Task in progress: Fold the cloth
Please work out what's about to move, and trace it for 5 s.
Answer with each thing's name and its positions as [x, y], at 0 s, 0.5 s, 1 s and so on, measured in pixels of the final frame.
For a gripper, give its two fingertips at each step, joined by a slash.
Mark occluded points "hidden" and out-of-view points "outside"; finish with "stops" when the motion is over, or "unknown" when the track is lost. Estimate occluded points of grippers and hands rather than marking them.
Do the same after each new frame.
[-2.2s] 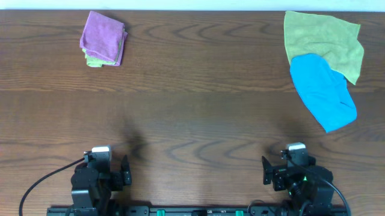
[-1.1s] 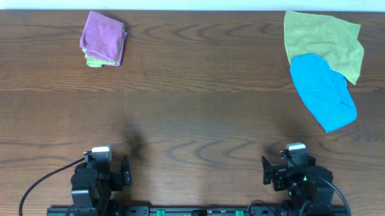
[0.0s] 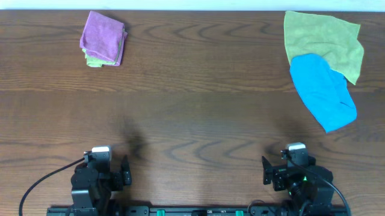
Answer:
blue cloth: [323, 92] [323, 92] [323, 92] [323, 92] [323, 92] [323, 92] [323, 92] [323, 92] [324, 91] [323, 92] [266, 107]
robot's right gripper: [263, 158]/[294, 153] [261, 160]/[291, 155] [277, 133]/[311, 132] [288, 99]/[323, 101] [301, 71]/[335, 75] [315, 69]/[347, 76] [305, 77]/[334, 83] [313, 81]/[333, 87] [324, 83]/[324, 83] [335, 78]/[335, 78] [268, 81]/[268, 81]

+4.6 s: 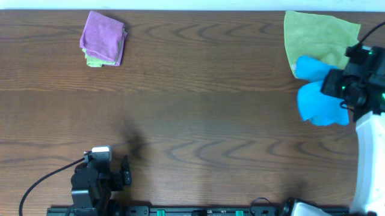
blue cloth: [323, 93] [252, 111] [194, 126] [194, 121] [209, 103] [209, 103] [209, 103] [209, 103] [211, 103] [218, 101] [224, 101]
robot's right gripper: [327, 78]/[327, 78] [251, 85]/[251, 85] [195, 118]/[195, 118] [195, 97]/[196, 96] [224, 69]/[250, 66] [190, 96]/[212, 88] [192, 107]/[212, 101] [195, 103]/[212, 99] [201, 104]/[208, 102] [217, 98]/[218, 98] [234, 96]/[236, 95]

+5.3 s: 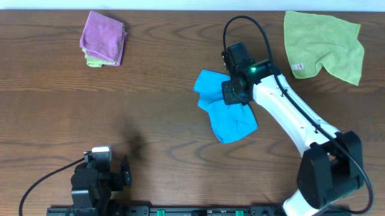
blue cloth: [227, 106] [238, 107] [250, 108] [257, 109] stops
robot's left gripper: [97, 158]/[127, 158] [97, 158]/[127, 158] [96, 158]/[126, 158] [97, 157]/[127, 157] [118, 141]/[144, 145] [151, 127]/[170, 136] [176, 115]/[193, 114] [204, 127]/[218, 118] [219, 135]/[233, 124] [228, 136]/[242, 124] [240, 132]/[245, 128]
robot's right gripper: [236, 95]/[236, 95] [280, 89]/[284, 89] [284, 90]/[313, 103] [269, 94]/[297, 99] [284, 88]/[310, 93] [282, 109]/[305, 115] [279, 106]/[302, 112] stops

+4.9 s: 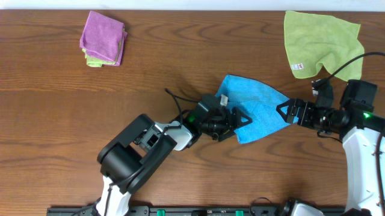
blue cloth: [257, 109] [254, 106] [227, 102] [212, 110] [202, 117] [196, 120] [193, 120] stops
robot's left gripper: [238, 132]/[250, 124] [233, 122]/[234, 121] [205, 101]/[205, 101] [186, 130]/[186, 130] [175, 137]/[176, 137] [170, 133]/[171, 133] [168, 137]/[169, 137] stops
robot's right gripper: [278, 108]/[301, 114] [278, 110]/[301, 117] [270, 127]/[291, 135] [245, 130]/[267, 135] [236, 135]/[257, 139] [214, 144]/[235, 142] [207, 117]/[228, 109] [188, 106]/[204, 96] [177, 110]/[192, 100] [178, 108]/[190, 100] [184, 106]/[188, 103]

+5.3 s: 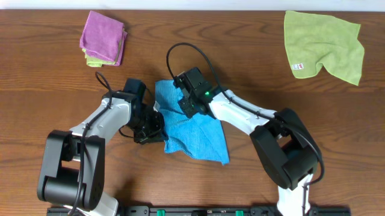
robot's right gripper: [188, 101]/[188, 101] [201, 90]/[201, 90] [227, 89]/[234, 86] [233, 101]/[251, 95] [205, 125]/[222, 115] [197, 149]/[214, 139] [197, 157]/[212, 148] [200, 152]/[208, 148] [214, 152]/[214, 152] [200, 147]/[211, 142] [198, 150]/[210, 144]

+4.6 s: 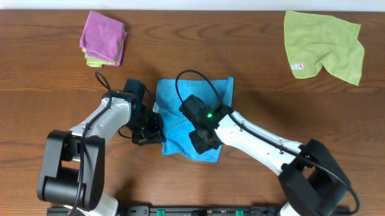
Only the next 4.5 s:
blue cloth: [194, 118] [194, 118] [194, 118] [194, 119] [197, 120] [202, 122] [206, 128] stops
robot's left gripper: [166, 139]/[166, 139] [166, 139]/[166, 139] [166, 139]/[166, 139] [166, 140]/[166, 139] [166, 139]/[166, 139] [166, 139]/[166, 139] [157, 143]/[166, 140] [149, 148]/[171, 140] [140, 143]/[161, 132] [148, 154]/[165, 143]
robot's right gripper: [198, 146]/[210, 141] [198, 150]/[210, 144] [196, 150]/[207, 144] [204, 150]/[207, 149] [221, 147]/[223, 147] [244, 153]/[244, 153] [244, 154]/[244, 154] [239, 160]/[262, 161] [238, 152]/[262, 157] [238, 164]/[257, 170]

